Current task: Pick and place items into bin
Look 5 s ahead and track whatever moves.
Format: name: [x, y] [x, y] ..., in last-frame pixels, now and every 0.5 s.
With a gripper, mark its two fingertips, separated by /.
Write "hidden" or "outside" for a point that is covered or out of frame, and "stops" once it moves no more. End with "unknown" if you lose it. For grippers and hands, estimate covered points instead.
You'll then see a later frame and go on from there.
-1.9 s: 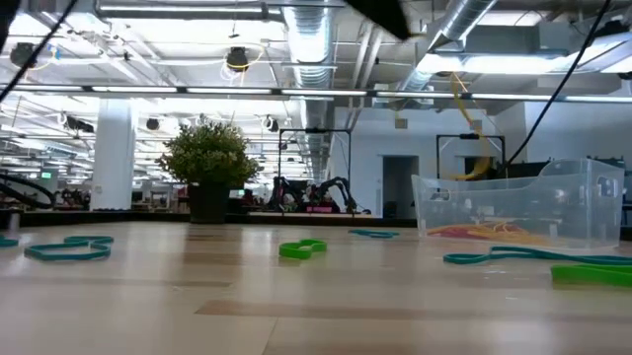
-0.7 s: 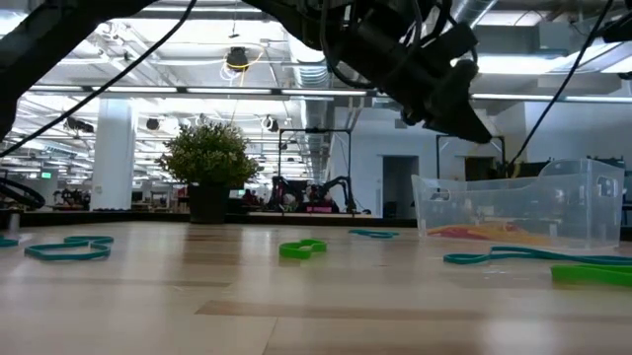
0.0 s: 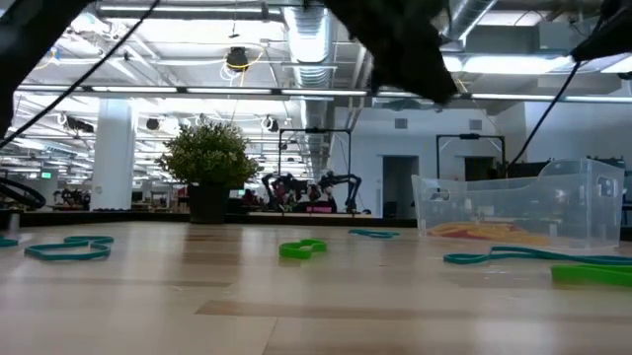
teal rubber band: [538, 256] [538, 257] [538, 257] [539, 257] [541, 256] [541, 256] [541, 256] [547, 248] [563, 226] [579, 205] [581, 208]
robot's left gripper: [447, 99]/[454, 94] [356, 19]/[362, 13] [345, 1]/outside outside outside outside stops
robot's right gripper: [583, 55]/[572, 58] [581, 116]/[557, 118] [519, 214]/[502, 213] [495, 265]/[481, 261] [507, 136]/[507, 136] [529, 168]/[511, 168] [538, 267]/[514, 259] [535, 160]/[534, 160] [537, 80]/[537, 80] [546, 166]/[545, 166] [563, 215]/[556, 212]

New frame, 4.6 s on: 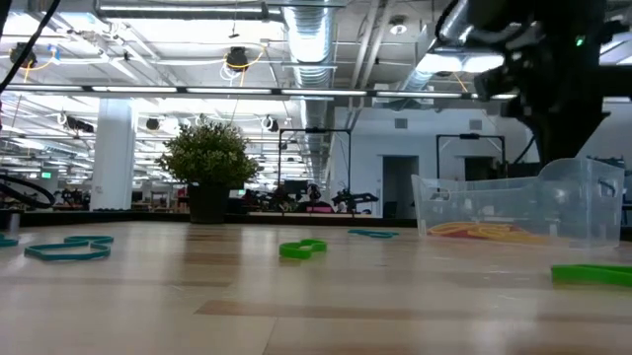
teal rubber band: [583, 200] [581, 210] [579, 221] [578, 225] stops
teal rubber band: [373, 234] [373, 234] [373, 234] [373, 234] [373, 234] [373, 234] [411, 204] [459, 168] [507, 131] [531, 172] [550, 198]
robot's left gripper: outside outside outside [300, 1]/[301, 4] [295, 48]/[295, 50] [292, 58]/[292, 60] [290, 59]/[289, 60] [283, 61]/[282, 63] [287, 70]/[286, 69] [276, 85]/[276, 84] [261, 92]/[261, 91]
robot's right gripper: [552, 178]/[551, 178] [566, 216]/[556, 211] [502, 111]/[489, 113] [409, 65]/[403, 71] [375, 189]/[372, 188] [363, 234]/[361, 232] [374, 208]/[374, 208] [449, 63]/[449, 63] [517, 100]/[517, 100] [556, 159]/[555, 159] [558, 177]/[544, 178]

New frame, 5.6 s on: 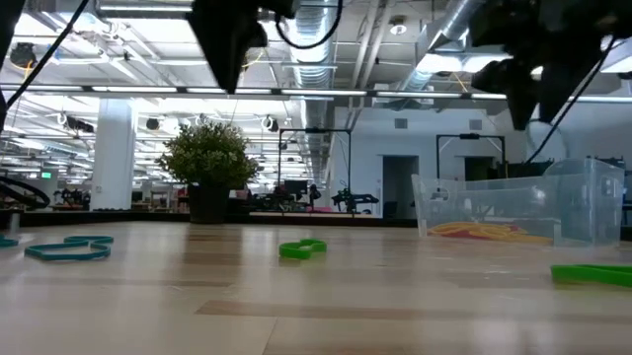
teal rubber band: [546, 158] [558, 218] [561, 232] stops
teal rubber band: [70, 248] [70, 248] [70, 248] [70, 248] [84, 243] [240, 134] [421, 69] [516, 138] [513, 181] [520, 189] [531, 205]
robot's left gripper: [232, 94]/[226, 92] [147, 174]/[133, 170] [118, 230]/[102, 227] [114, 248]/[100, 249] [107, 250]/[106, 250] [280, 110]/[280, 110] outside [505, 97]/[505, 97] [516, 142]/[516, 142] [520, 120]/[529, 120] [515, 140]/[523, 141]
robot's right gripper: [543, 122]/[520, 129] [586, 87]/[557, 104] [570, 79]/[540, 97] [569, 79]/[539, 97] [568, 79]/[538, 97] [612, 81]/[580, 98] [562, 10]/[548, 26] [541, 21]/[535, 34] [532, 32]/[526, 44] stops

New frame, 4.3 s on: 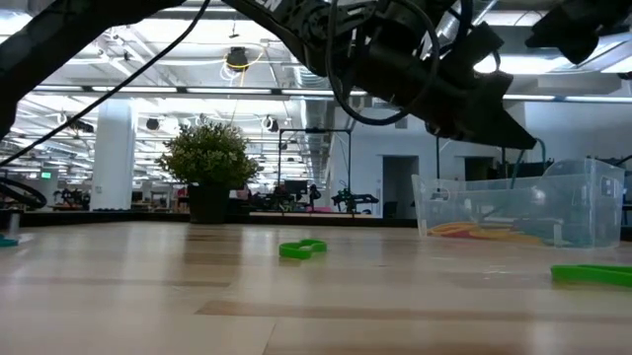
teal rubber band: [515, 183] [527, 199] [538, 214] [549, 229] stops
teal rubber band: [5, 242] [5, 242] [5, 242] [5, 242] [5, 242] [5, 242] [6, 242] [96, 203] [398, 69] [504, 130] [541, 190]
robot's left gripper: [524, 139]/[530, 140] [529, 110]/[538, 110] [388, 135]/[392, 136] [229, 70]/[230, 67] [76, 169]/[66, 168] outside outside [36, 231]/[36, 231] [404, 25]/[404, 25] [514, 90]/[514, 90] [545, 168]/[546, 168]
robot's right gripper: [532, 32]/[526, 44] [532, 32]/[526, 44] [532, 32]/[526, 44] [532, 32]/[526, 44] [532, 32]/[526, 44] [532, 32]/[526, 44] [532, 32]/[526, 44] [532, 32]/[526, 44] [523, 31]/[518, 44] [515, 24]/[509, 37] [515, 25]/[508, 37]

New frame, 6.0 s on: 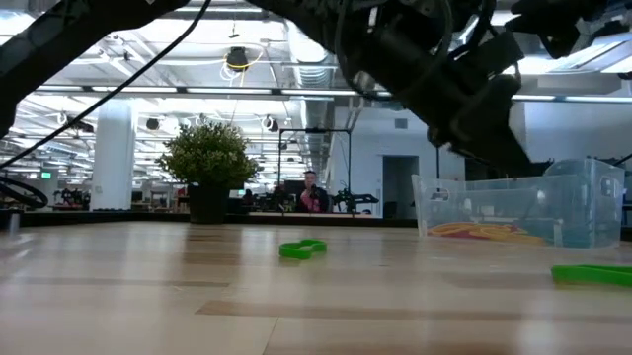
teal rubber band: hidden hidden hidden hidden hidden hidden hidden hidden [617, 106] [535, 132] [555, 167]
robot's left gripper: [524, 166]/[533, 167] [485, 100]/[489, 96] [320, 0]/outside outside outside outside outside outside outside outside outside
robot's right gripper: [511, 13]/[505, 27] [509, 12]/[504, 25] [530, 27]/[512, 41] outside outside outside outside outside [618, 64]/[618, 64] [533, 85]/[533, 85] [592, 131]/[591, 130]

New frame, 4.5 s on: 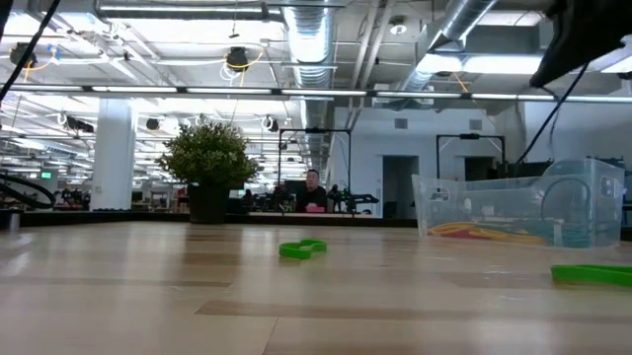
teal rubber band: [535, 132] [555, 167] [563, 202] [558, 224] stops
green rubber band: [302, 248] [302, 248] [302, 248] [302, 248] [302, 248] [302, 248] [303, 248] [324, 231] [392, 146] [464, 151] [493, 185]
robot's left gripper: outside outside outside outside [338, 155]/[342, 151] [301, 223]/[306, 223] [314, 235]/[321, 235] [309, 244]/[311, 245] [414, 101]/[414, 101] [464, 131]/[464, 131] [480, 170]/[482, 170]
robot's right gripper: [533, 85]/[533, 85] [592, 131]/[591, 130] [569, 133]/[561, 130] [624, 1]/[600, 13] outside/[620, 28] outside/[615, 27] outside/[615, 28] outside/[615, 31] [617, 25]/[594, 34] [616, 25]/[593, 34] [617, 41]/[594, 48]

